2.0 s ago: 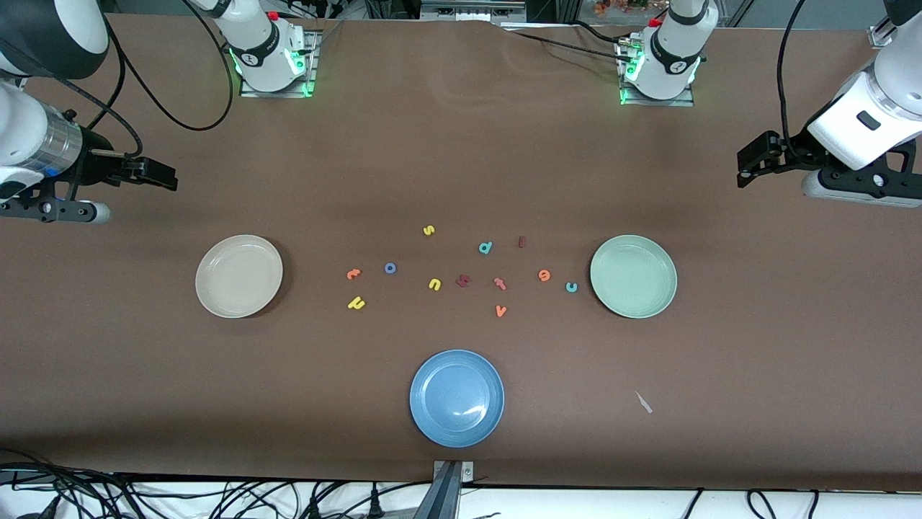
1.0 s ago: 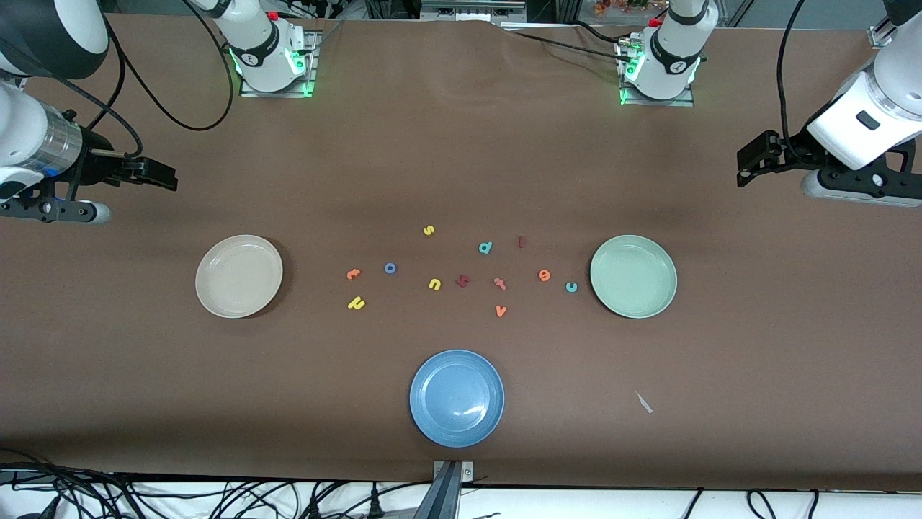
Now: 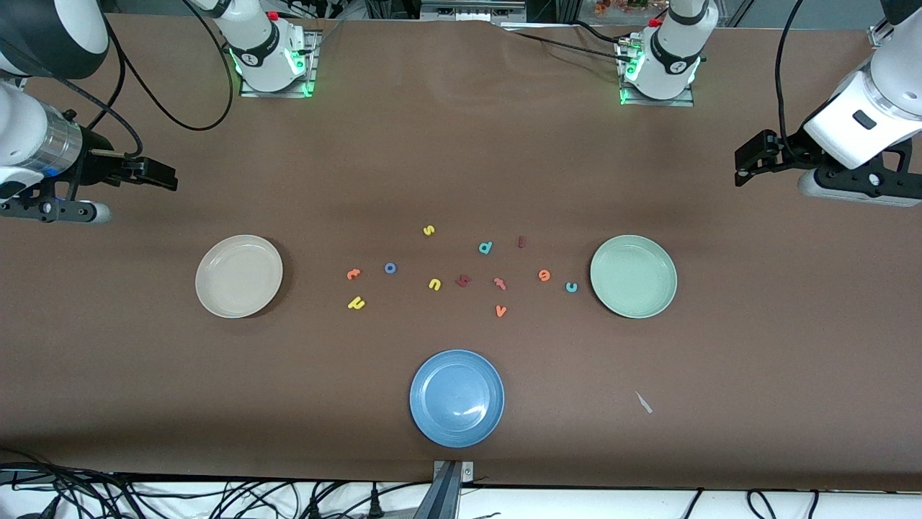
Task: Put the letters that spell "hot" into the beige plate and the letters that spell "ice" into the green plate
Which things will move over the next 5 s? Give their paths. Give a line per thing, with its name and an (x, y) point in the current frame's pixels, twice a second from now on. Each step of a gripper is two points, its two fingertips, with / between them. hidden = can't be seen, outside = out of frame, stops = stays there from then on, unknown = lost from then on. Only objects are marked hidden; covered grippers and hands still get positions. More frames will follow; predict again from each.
robot's left gripper: (738, 180)/(798, 188) (738, 180)/(798, 188) (738, 180)/(798, 188) (738, 180)/(797, 188) (721, 189)/(779, 197) (666, 206)/(719, 219) (612, 216)/(660, 233) (571, 215)/(613, 234) (533, 223)/(572, 239) (517, 231)/(554, 240) (513, 228)/(535, 233)
robot's right gripper: (122, 182)/(173, 186) (122, 182)/(174, 186) (122, 182)/(174, 186) (122, 182)/(174, 186) (122, 182)/(174, 186) (122, 182)/(174, 186) (124, 184)/(175, 188) (172, 214)/(217, 223) (271, 261)/(306, 281) (316, 283)/(344, 306) (332, 288)/(358, 312)

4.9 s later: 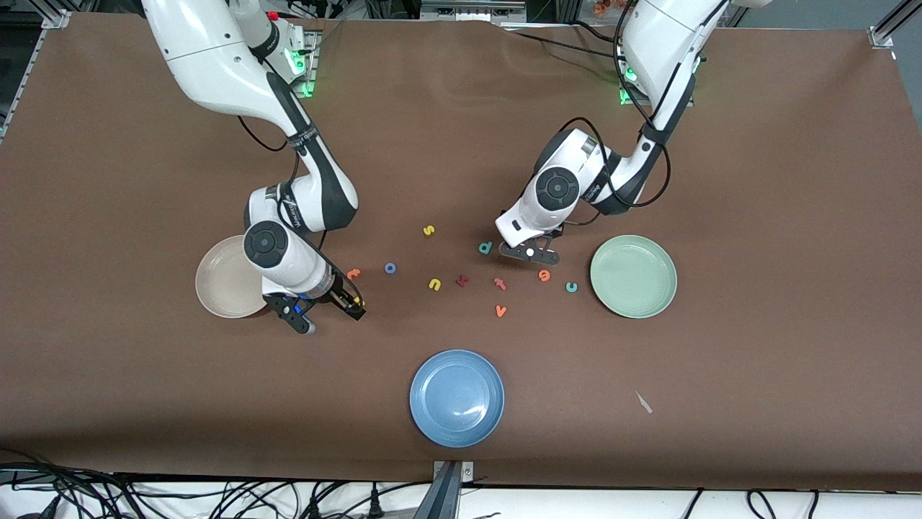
yellow letter h: (356, 303) (356, 303) hidden hidden hidden hidden hidden hidden (248, 265) stops
robot's left gripper: (513, 228)/(535, 233) (512, 233)/(530, 238) (521, 238)/(525, 239) (546, 235)/(549, 236) (607, 257)/(611, 259) (605, 259)/(627, 267) (562, 247)/(600, 258) (542, 251)/(568, 255) (530, 264)/(557, 268) (529, 271)/(552, 273) (531, 273)/(550, 275)
robot's right gripper: (331, 288)/(357, 312) (338, 292)/(364, 316) (344, 295)/(364, 315) (352, 301)/(363, 312) (356, 306)/(363, 313) (310, 297)/(320, 302) (242, 275)/(252, 277) (246, 264)/(270, 272) (313, 250)/(335, 276) (341, 253)/(359, 281) (344, 261)/(360, 286)

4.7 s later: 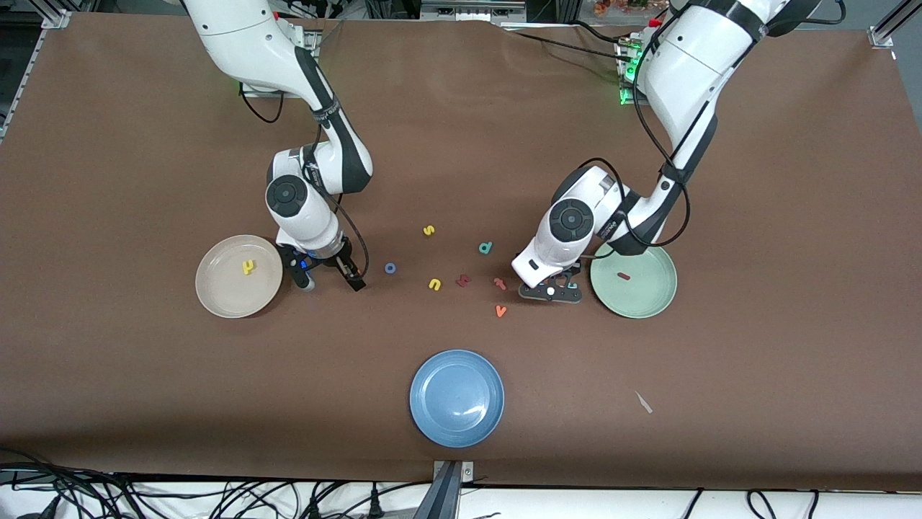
orange letter t: hidden hidden hidden hidden (357, 275) hidden hidden hidden hidden (255, 278) (255, 278)
robot's left gripper: (530, 271)/(552, 273) (536, 275)/(548, 276) (556, 268)/(567, 269) (602, 267)/(613, 269) (621, 264)/(632, 266) (602, 257)/(638, 263) (557, 255)/(597, 264) (552, 261)/(582, 271) (558, 278)/(584, 286) stops
robot's right gripper: (342, 257)/(360, 285) (345, 262)/(360, 286) (346, 268)/(356, 285) (349, 273)/(356, 286) (353, 278)/(356, 284) (354, 274)/(358, 280) (295, 268)/(302, 271) (249, 264)/(257, 265) (240, 266)/(265, 268) (301, 255)/(338, 263) (338, 251)/(373, 264)

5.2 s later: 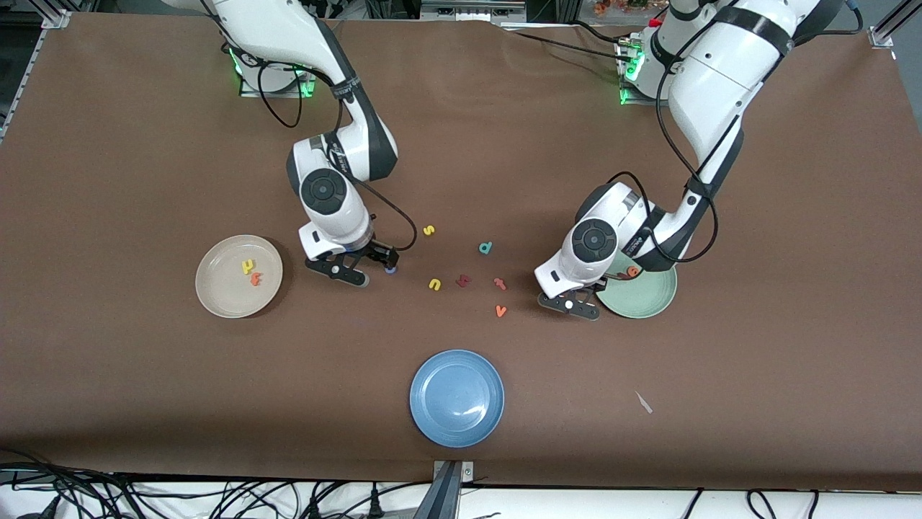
robot's left gripper: (560, 280)/(578, 286) (573, 281)/(583, 284) (607, 279)/(617, 282) (602, 274)/(627, 283) (598, 264)/(638, 279) (651, 222)/(705, 232) (718, 188)/(777, 197) (716, 158)/(774, 166) (722, 178)/(779, 182) (724, 194)/(781, 195) (730, 186)/(789, 190)
robot's right gripper: (351, 251)/(386, 264) (366, 255)/(401, 266) (373, 263)/(407, 275) (374, 265)/(402, 276) (376, 264)/(400, 274) (380, 264)/(400, 273) (381, 263)/(399, 271) (384, 264)/(397, 269) (386, 264)/(396, 268) (386, 264)/(396, 268) (372, 264)/(382, 268)

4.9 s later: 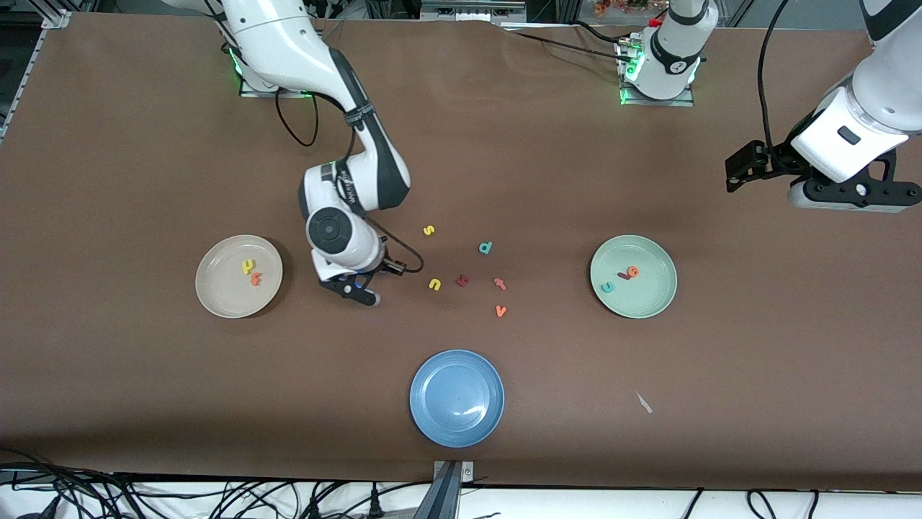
robot's left gripper: (730, 186)/(788, 190) (731, 186)/(789, 190) (731, 186)/(789, 190) (737, 186)/(795, 190) (749, 181)/(807, 183) stops
robot's right gripper: (380, 263)/(390, 267) (294, 270)/(305, 272) (239, 270)/(251, 271) (230, 270)/(266, 273) (232, 268)/(273, 273) (197, 260)/(240, 260) (136, 185)/(188, 182) (112, 157)/(165, 156) stops

